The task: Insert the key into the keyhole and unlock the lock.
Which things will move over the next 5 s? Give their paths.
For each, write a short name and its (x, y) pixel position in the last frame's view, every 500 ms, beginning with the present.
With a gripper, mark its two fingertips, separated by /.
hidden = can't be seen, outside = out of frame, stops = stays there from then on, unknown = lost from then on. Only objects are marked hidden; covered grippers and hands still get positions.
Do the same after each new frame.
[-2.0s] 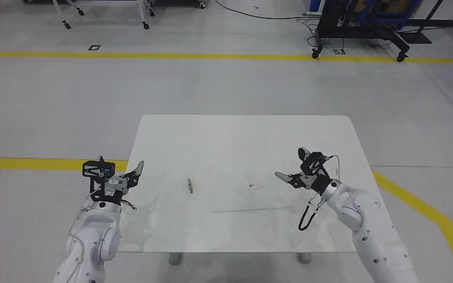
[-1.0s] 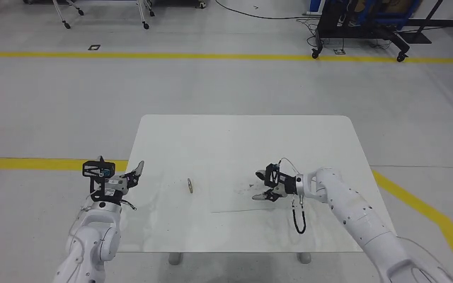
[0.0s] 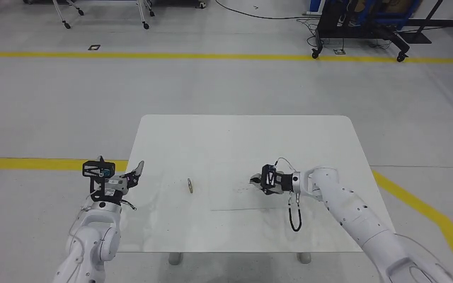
small silver key: (251, 183) (257, 176) (250, 168) (243, 162) (241, 161) (238, 161) (234, 162) (233, 162) (231, 161) (232, 161) (234, 169)
robot's left gripper: (101, 158)/(147, 163) (101, 158)/(147, 163) (116, 154)/(158, 157) (187, 159)/(207, 156) (189, 154)/(214, 156) (213, 153)/(228, 166) (220, 157)/(233, 169) (229, 160)/(234, 164) (231, 161)/(231, 161) (230, 158)/(230, 158) (231, 162)/(232, 162)
robot's right gripper: (250, 182)/(250, 182) (258, 172)/(258, 171) (248, 168)/(248, 168) (244, 160)/(244, 160) (245, 160)/(245, 160) (241, 157)/(241, 157) (237, 159)/(237, 159) (233, 159)/(233, 159) (231, 160)/(231, 160) (232, 157)/(231, 158) (240, 159)/(233, 160)

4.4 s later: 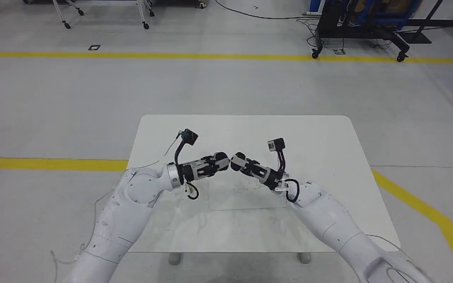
small silver key: (231, 160) (234, 167) (237, 175) (239, 180) (239, 180) (239, 180) (243, 178) (256, 171) stops
robot's left gripper: (230, 160)/(230, 160) (229, 158)/(229, 158) (236, 174)/(237, 175) (238, 180)/(238, 180) (238, 180)/(238, 181) (238, 180)/(238, 181) (226, 163)/(237, 175) (176, 161)/(208, 184) (176, 178)/(209, 192) (186, 181)/(206, 187) (190, 181)/(197, 182)
robot's right gripper: (231, 158)/(231, 158) (239, 159)/(232, 160) (247, 172)/(242, 168) (240, 182)/(239, 179) (240, 181)/(239, 179) (240, 180)/(240, 180) (246, 178)/(246, 178) (259, 172)/(259, 172) stops

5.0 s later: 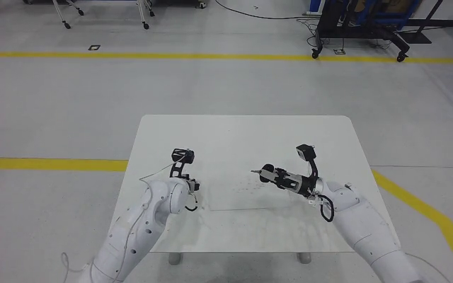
small silver key: (256, 171) (256, 171) (256, 171) (256, 171) (256, 171) (248, 167) (238, 162) (233, 159) (237, 159) (240, 159) (246, 155)
brass padlock: (190, 185) (199, 174) (206, 162) (208, 158) (218, 153) (222, 158) (225, 166) (226, 170) (225, 166) (225, 162) (227, 158)
robot's left gripper: (190, 181)/(197, 182) (192, 181)/(193, 181) (204, 159)/(205, 159) (203, 156)/(204, 156) (219, 149)/(219, 149) (224, 160)/(224, 160) (228, 166)/(228, 166) (228, 164)/(228, 164) (223, 153)/(223, 152) (231, 156)/(231, 155) (233, 155)/(233, 154)
robot's right gripper: (259, 172)/(259, 172) (259, 172)/(259, 172) (259, 172)/(259, 172) (259, 172)/(259, 172) (259, 172)/(259, 172) (252, 157)/(252, 157) (238, 153)/(238, 153) (238, 157)/(238, 157) (244, 151)/(244, 151) (250, 154)/(250, 154) (244, 161)/(244, 161)

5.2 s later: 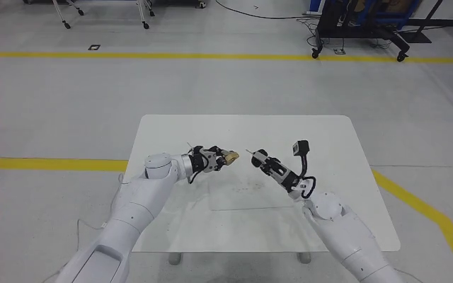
small silver key: (250, 152) (248, 157) (245, 161) (242, 162) (242, 161) (241, 160) stops
robot's right gripper: (253, 153)/(253, 153) (253, 154)/(253, 154) (249, 166)/(249, 166) (245, 162)/(245, 162) (243, 162)/(243, 162) (244, 161)/(244, 161) (241, 161)/(241, 161) (242, 162)/(242, 162) (243, 163)/(243, 163) (239, 162)/(239, 162) (238, 159)/(240, 164)

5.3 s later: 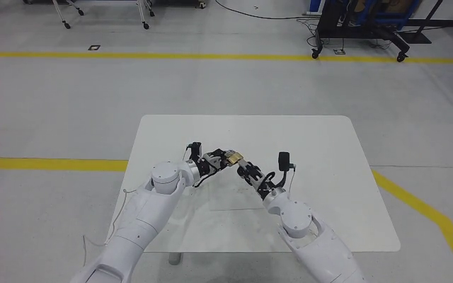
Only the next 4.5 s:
small silver key: (239, 161) (238, 160) (238, 159) (237, 159) (236, 159) (236, 160) (238, 160) (240, 166) (246, 182) (247, 186)
brass padlock: (234, 157) (233, 156) (232, 154) (231, 153) (231, 153) (231, 154) (233, 155) (235, 160) (240, 175) (242, 178)
robot's left gripper: (235, 152)/(235, 152) (235, 152)/(235, 152) (233, 149)/(233, 149) (233, 147)/(233, 146) (233, 147)/(233, 147) (233, 147)/(233, 147) (234, 147)/(234, 147) (233, 148)/(233, 148) (240, 171)/(240, 171) (233, 177)/(246, 167)
robot's right gripper: (239, 159)/(242, 165) (241, 163)/(241, 163) (240, 155)/(243, 169) (252, 147)/(236, 176) (239, 158)/(237, 162) (237, 161)/(237, 161) (239, 163)/(239, 163) (254, 148)/(244, 167) (285, 139)/(265, 168) (285, 139)/(265, 168)

